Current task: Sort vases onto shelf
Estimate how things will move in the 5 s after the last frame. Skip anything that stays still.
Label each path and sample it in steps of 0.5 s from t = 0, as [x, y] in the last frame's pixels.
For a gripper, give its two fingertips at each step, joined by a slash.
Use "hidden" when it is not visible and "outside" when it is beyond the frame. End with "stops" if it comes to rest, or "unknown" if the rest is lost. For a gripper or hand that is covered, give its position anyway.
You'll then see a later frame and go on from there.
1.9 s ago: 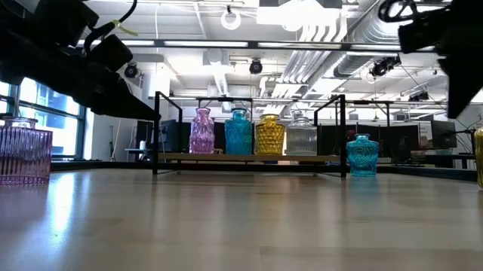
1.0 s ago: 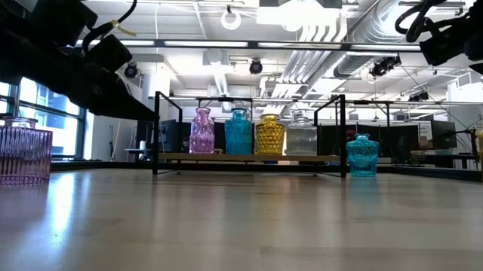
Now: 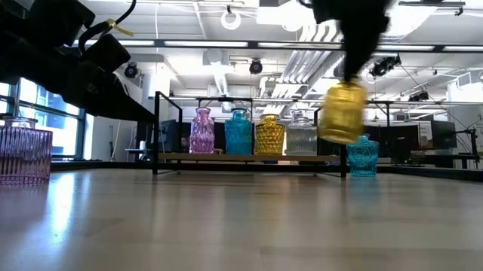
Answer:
yellow ribbed glass vase: [343, 113] [297, 125] [271, 133] stops
robot's right gripper: [354, 83]/[355, 86] [266, 91]/[266, 91] [271, 111]/[270, 109] [274, 117]/[274, 115] [274, 118]/[274, 115] [275, 118]/[275, 114] [273, 110]/[274, 106] [285, 92]/[285, 88] [316, 47]/[316, 46] [376, 76]/[376, 76] [380, 107]/[392, 107]

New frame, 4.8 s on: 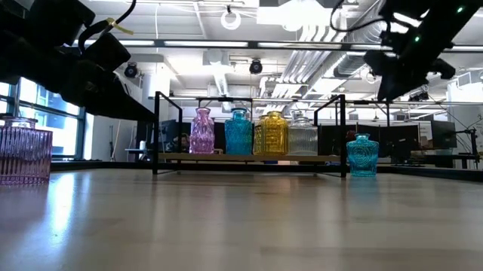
teal embossed glass vase: [363, 155] [363, 155] [363, 155] [362, 155] [369, 155] [386, 154] [404, 154] [394, 150] [382, 155] [361, 160] [339, 161]
robot's right gripper: [379, 98]/[385, 99] [369, 110]/[381, 112] [366, 127]/[377, 128] [359, 138]/[370, 139] [362, 140]/[368, 140] [379, 134]/[379, 134] [394, 133]/[394, 133] [388, 125]/[388, 125] [366, 102]/[366, 102] [361, 100]/[361, 101] [333, 108]/[328, 110]

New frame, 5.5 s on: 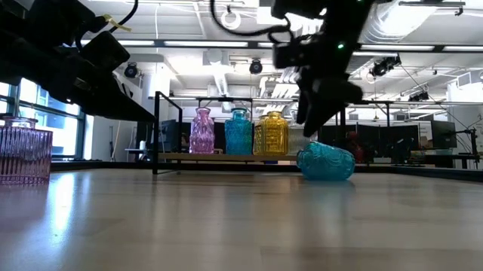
teal embossed glass vase: [325, 162] [337, 161] [345, 162] [346, 162] [351, 163] [360, 163] [363, 161] [310, 146] [228, 130] [198, 145] [199, 148]
robot's left gripper: [153, 121]/[153, 121] [153, 121]/[153, 121] [153, 121]/[153, 121] [153, 121]/[153, 121] [153, 121]/[153, 121] [153, 121]/[153, 121] [153, 121]/[153, 121] [153, 120]/[153, 120] [156, 114]/[156, 114] stops
robot's right gripper: [307, 135]/[301, 124] [308, 148]/[300, 137] [321, 151]/[309, 141] [328, 152]/[314, 143] [334, 166]/[318, 157] [344, 174]/[330, 165] [342, 171]/[335, 166] [315, 143]/[310, 141] [208, 95]/[212, 96] [180, 116]/[187, 117] [185, 126]/[197, 126]

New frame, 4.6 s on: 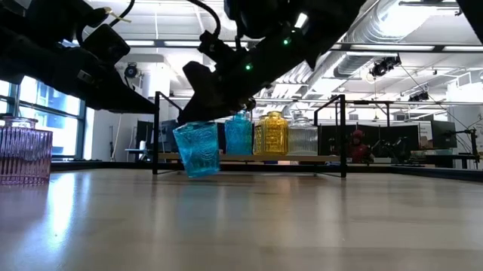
teal embossed glass vase: [197, 147] [199, 149] [201, 150] [201, 151] [202, 151] [207, 146] [221, 127] [228, 117] [233, 118] [238, 128] [238, 132]
robot's left gripper: [158, 111]/[158, 111] [158, 111]/[158, 111] [166, 100]/[164, 98] [187, 118]/[191, 118] [207, 127]/[214, 129] [213, 127]/[217, 128] [231, 102]/[237, 101] [231, 97]/[237, 96] [234, 95]/[241, 94] [243, 108]/[250, 108] [240, 113]/[247, 114]
robot's right gripper: [181, 118]/[189, 119] [184, 125]/[197, 125] [217, 71]/[224, 73] [248, 90]/[249, 89] [276, 65]/[276, 65] [278, 61]/[278, 61] stops

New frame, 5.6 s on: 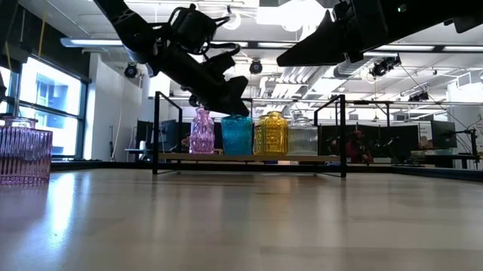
robot's left gripper: [240, 113]/[248, 113] [241, 111]/[250, 111] [240, 108]/[250, 108] [229, 99]/[233, 100] [224, 129]/[224, 129] [228, 127]/[228, 127] [231, 123]/[231, 123] [174, 69]/[174, 69] [72, 70]/[66, 66] [45, 113]/[30, 110] [44, 127]/[26, 123]

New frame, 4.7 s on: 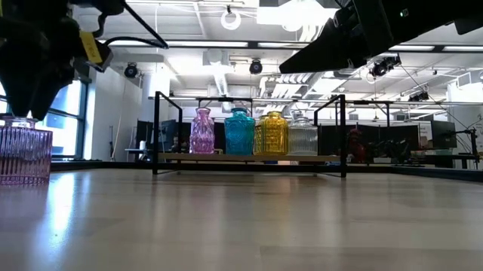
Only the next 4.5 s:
pink ribbed glass vase: [20, 152] [29, 158] [39, 163] [41, 163] [41, 163] [43, 161] [45, 159] [54, 152] [57, 151] [72, 152]
robot's left gripper: [40, 120]/[24, 119] [45, 128]/[26, 125] [57, 129]/[42, 132] [68, 147]/[58, 162] [55, 142]/[46, 159] [42, 148]/[31, 164] [39, 148]/[32, 156] [55, 131]/[51, 134] [56, 130]/[53, 131] [74, 129]/[73, 129]

